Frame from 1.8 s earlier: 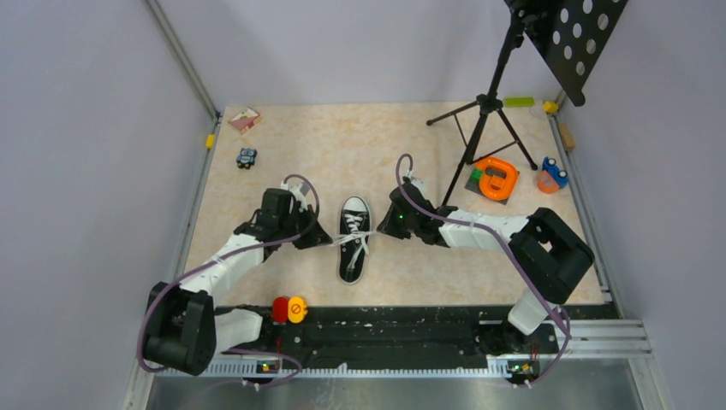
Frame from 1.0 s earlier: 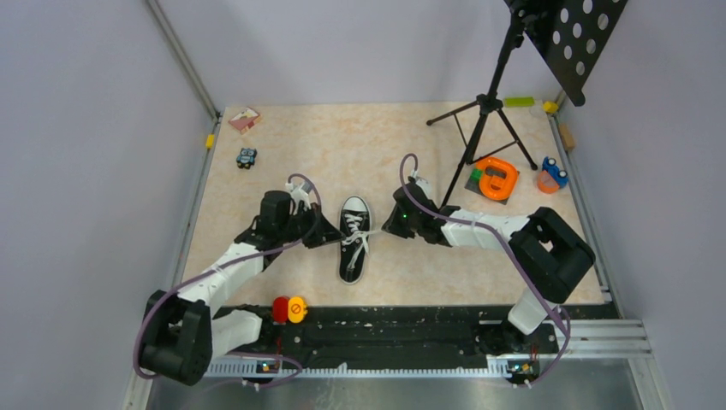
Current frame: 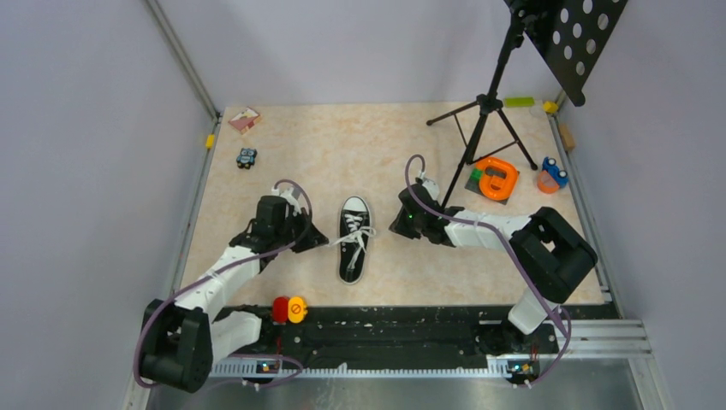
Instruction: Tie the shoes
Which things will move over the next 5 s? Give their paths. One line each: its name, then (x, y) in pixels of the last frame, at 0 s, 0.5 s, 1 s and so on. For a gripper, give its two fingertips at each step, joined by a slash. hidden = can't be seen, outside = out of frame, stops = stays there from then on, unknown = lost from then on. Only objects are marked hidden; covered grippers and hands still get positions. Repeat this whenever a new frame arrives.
robot's right gripper: (392, 227)/(392, 227) (386, 226)/(392, 228) (354, 238)/(365, 237) (360, 241)/(361, 241) (365, 248)/(365, 248) (366, 251)/(369, 250) (369, 248)/(369, 248) (374, 263)/(374, 263) (377, 267)/(377, 267) (380, 274)/(380, 274) (388, 283)/(388, 283)

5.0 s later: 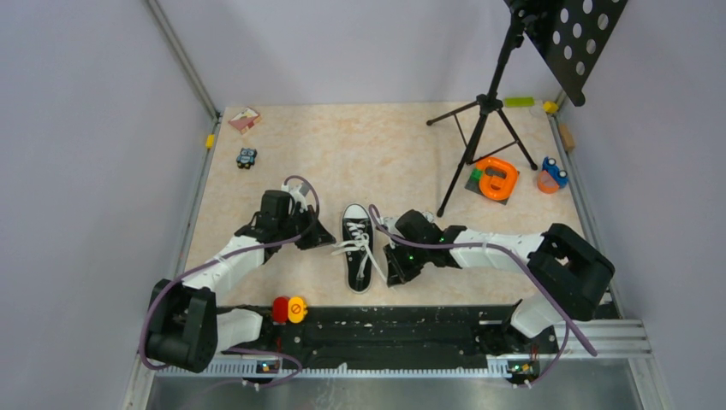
robot's right gripper: (388, 283)/(388, 283) (381, 270)/(389, 265) (365, 230)/(373, 229) (363, 232)/(370, 232) (366, 235)/(370, 235) (367, 232)/(367, 232) (379, 227)/(379, 227) (391, 229)/(391, 229) (395, 224)/(395, 224) (393, 221)/(393, 221) (391, 219)/(391, 219)

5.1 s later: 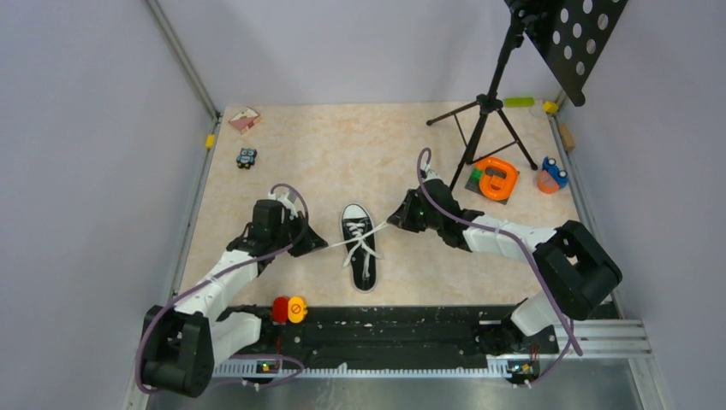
robot's left gripper: (325, 243)/(325, 243) (323, 244)/(323, 244) (322, 254)/(322, 254) (324, 251)/(324, 251) (325, 252)/(325, 252) (325, 252)/(325, 252) (325, 249)/(325, 249) (324, 249)/(324, 249) (325, 243)/(325, 243) (327, 245)/(327, 245) (291, 172)/(313, 166)
robot's right gripper: (390, 219)/(390, 219) (391, 217)/(391, 217) (396, 214)/(396, 214) (368, 220)/(379, 221) (372, 235)/(381, 237) (369, 237)/(375, 238) (378, 233)/(378, 233) (388, 234)/(388, 234) (389, 232)/(389, 232) (392, 227)/(392, 227) (392, 154)/(424, 158)

